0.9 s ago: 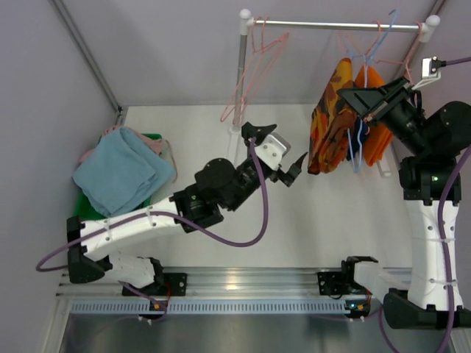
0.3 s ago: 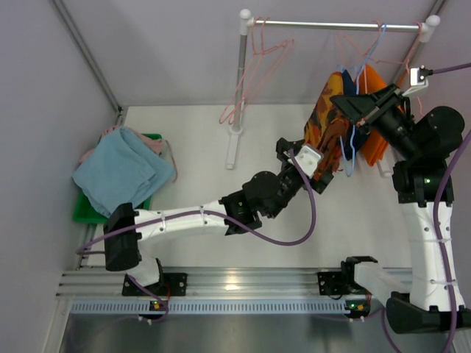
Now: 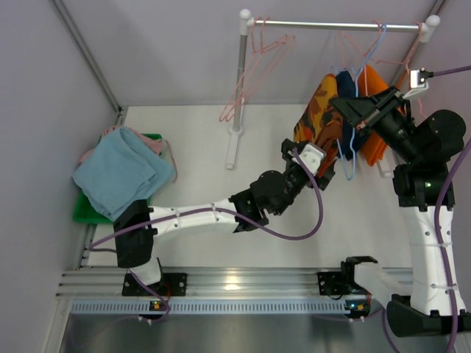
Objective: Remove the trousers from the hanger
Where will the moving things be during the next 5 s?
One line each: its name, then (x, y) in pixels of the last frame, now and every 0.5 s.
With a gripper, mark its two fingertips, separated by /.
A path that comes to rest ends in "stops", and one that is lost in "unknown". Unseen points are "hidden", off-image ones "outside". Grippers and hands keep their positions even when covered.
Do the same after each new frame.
orange camouflage trousers: (319, 124) (326, 130) (326, 131) (324, 127) (322, 125) (309, 120) (305, 109) (269, 79) (168, 78) (76, 166) (68, 213)
light blue wire hanger: (352, 109) (354, 110) (355, 111) (355, 112) (354, 113) (350, 108) (343, 100) (349, 121) (348, 132) (339, 130) (333, 127)
robot's left gripper: (309, 141)/(335, 159) (305, 136)/(330, 152) (311, 135)/(336, 152) (314, 123)/(333, 137) (328, 127)/(330, 129) (312, 110)/(316, 113) (310, 85)/(314, 88) (264, 7)/(271, 10) (134, 3)/(140, 2) (30, 158)/(35, 154) (49, 195)/(53, 191)
robot's right gripper: (332, 98)/(332, 98) (332, 99)/(332, 99) (332, 101)/(332, 101) (333, 103)/(333, 103) (332, 105)/(332, 105) (340, 110)/(340, 110) (346, 116)/(346, 116) (343, 132)/(343, 132) (339, 133)/(339, 133) (331, 130)/(331, 130) (322, 126)/(322, 126)

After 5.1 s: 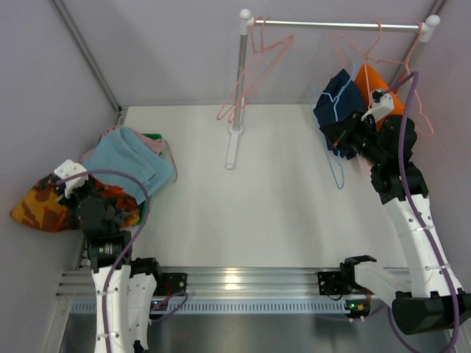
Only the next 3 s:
orange camouflage trousers: (74, 204) (101, 179) (112, 177) stops
light blue wire hanger: (333, 126) (331, 122) (333, 119) (315, 83) (309, 68) (306, 74) (306, 74)
robot's left gripper: (56, 184)/(59, 181) (101, 144)/(104, 142) (95, 133)/(121, 122) (100, 129)/(130, 119) (111, 144)/(139, 134) (120, 150)/(148, 142) (135, 134)/(161, 132)
robot's right gripper: (321, 126)/(321, 126) (320, 122)/(320, 122) (322, 120)/(322, 120) (307, 85)/(307, 85) (298, 73)/(298, 73) (289, 88)/(302, 90) (315, 106)/(345, 106)

